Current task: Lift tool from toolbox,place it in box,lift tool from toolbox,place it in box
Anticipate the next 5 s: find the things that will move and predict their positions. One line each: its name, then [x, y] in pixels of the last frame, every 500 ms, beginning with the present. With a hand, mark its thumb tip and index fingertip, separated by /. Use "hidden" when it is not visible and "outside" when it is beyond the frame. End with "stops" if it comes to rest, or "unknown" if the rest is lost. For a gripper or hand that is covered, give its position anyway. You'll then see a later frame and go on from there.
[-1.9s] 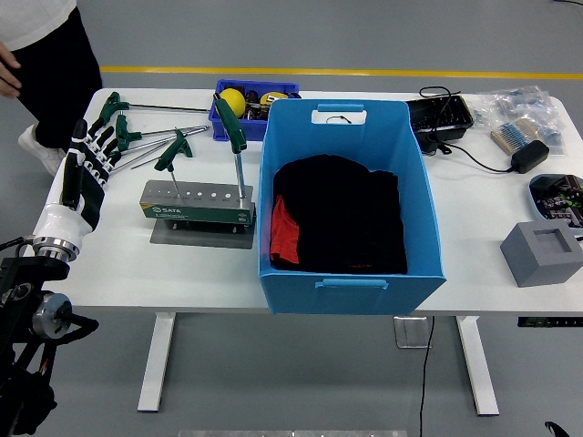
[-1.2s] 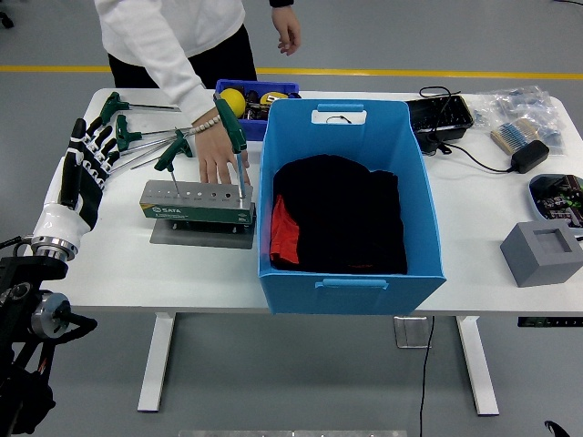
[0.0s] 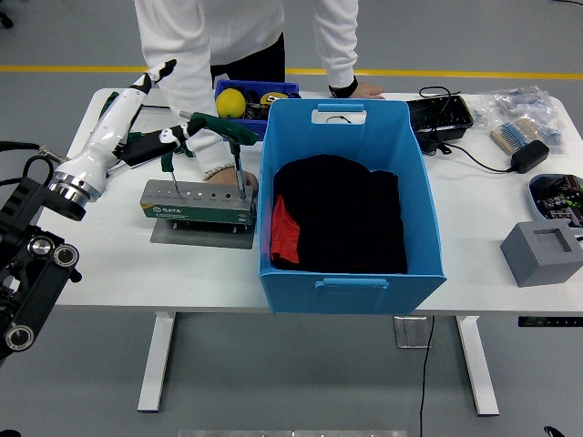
large green T-handle hex key: [230, 156] [230, 156] [230, 156] [230, 156] [230, 156] [230, 156] [234, 152] [239, 144] [242, 124] [264, 91] [318, 115]
left robot hand: [203, 121]/[174, 62] [267, 167]/[262, 87] [260, 169]/[251, 113] [255, 170]/[238, 127] [253, 170]/[230, 130] [253, 167]/[226, 129] [259, 160]/[229, 125] [265, 145]/[235, 111] [258, 115]/[240, 84] [273, 81]/[257, 47] [324, 97]/[310, 60]
right robot hand: [551, 435]/[545, 428] [555, 435]/[549, 424] [557, 435]/[551, 422] [558, 435]/[553, 422] [558, 435]/[553, 421] [558, 435]/[553, 420] [559, 435]/[554, 422] stops
human hand on the right: [351, 99]/[376, 99] [351, 99]/[376, 99] [351, 99]/[376, 99] [351, 99]/[376, 99] [351, 99]/[376, 99] [351, 99]/[376, 99] [351, 99]/[376, 99] [351, 99]/[376, 100] [279, 65]/[280, 70] [315, 95]/[325, 103] [338, 97]/[361, 101]

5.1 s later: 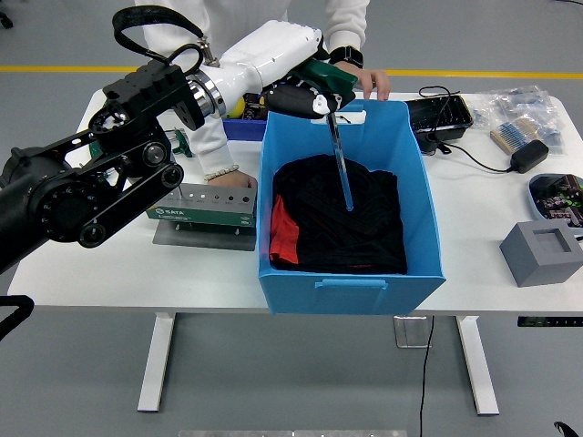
large green T-handle hex key: [330, 123] [334, 178] [345, 207] [343, 208] [354, 211] [355, 217] stops
left robot hand: [336, 103]/[322, 66] [339, 157]/[325, 125] [352, 194]/[344, 162] [357, 192]/[350, 156] [386, 164]/[385, 121] [375, 152]/[373, 107] [267, 167]/[260, 130] [228, 193]/[219, 162] [205, 205]/[193, 179] [201, 206]/[184, 180] [196, 205]/[179, 180]
right robot hand: [561, 435]/[556, 423] [563, 435]/[558, 420] [562, 434]/[558, 417] [557, 431]/[561, 410] [558, 428]/[562, 407] [559, 433]/[563, 414] [563, 435]/[562, 421] stops
human hand on the left: [257, 189]/[245, 205] [257, 189]/[245, 205] outside outside [257, 189]/[245, 205] [251, 188]/[238, 201] [225, 184]/[206, 188] [217, 184]/[201, 193] stops
human hand on the right: [341, 95]/[366, 98] [335, 101]/[359, 117] [334, 100]/[359, 121] [334, 99]/[359, 121] [334, 99]/[358, 121] [336, 99]/[358, 117] [346, 98]/[370, 99] stops

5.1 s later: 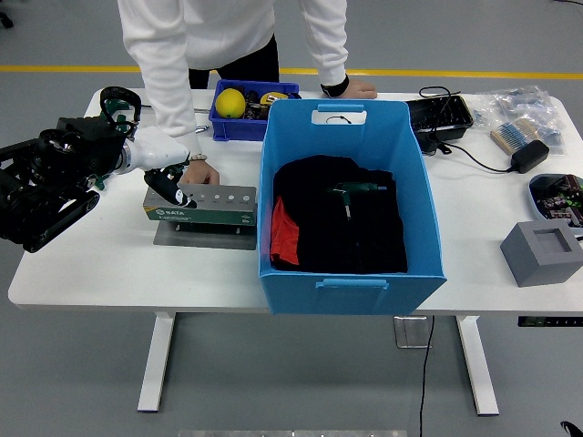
small green T-handle hex key: [174, 172] [174, 172] [176, 167] [182, 151] [198, 124] [252, 105] [303, 142] [336, 196] [345, 209] [339, 235] [339, 235]
left robot hand: [195, 205]/[178, 179] [197, 200]/[180, 173] [194, 191]/[184, 158] [203, 164]/[190, 130] [220, 133]/[201, 99] [277, 105]/[251, 69] [323, 137]/[302, 103] [347, 189]/[341, 158] [349, 192]/[358, 160] [334, 181]/[338, 146] [278, 136]/[273, 108]
human hand on the left: [218, 185]/[204, 196] [217, 186]/[203, 196] [212, 185]/[198, 192] [205, 176]/[192, 186] [176, 138]/[156, 158] outside outside [9, 63]/[8, 71] outside outside outside
human hand on the right: [347, 97]/[372, 96] [347, 97]/[372, 96] [347, 97]/[372, 96] [347, 97]/[372, 96] [346, 96]/[371, 96] [266, 54]/[282, 61] outside outside outside outside outside

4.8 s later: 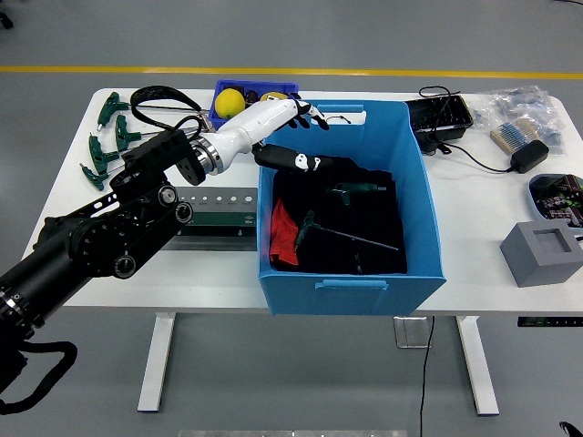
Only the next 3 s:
left robot hand: [332, 163]/[327, 128] [216, 105]/[212, 86] [153, 128]/[160, 132] [139, 141]/[145, 142] [99, 147]/[117, 147] [97, 146]/[116, 144] [97, 147]/[126, 145]

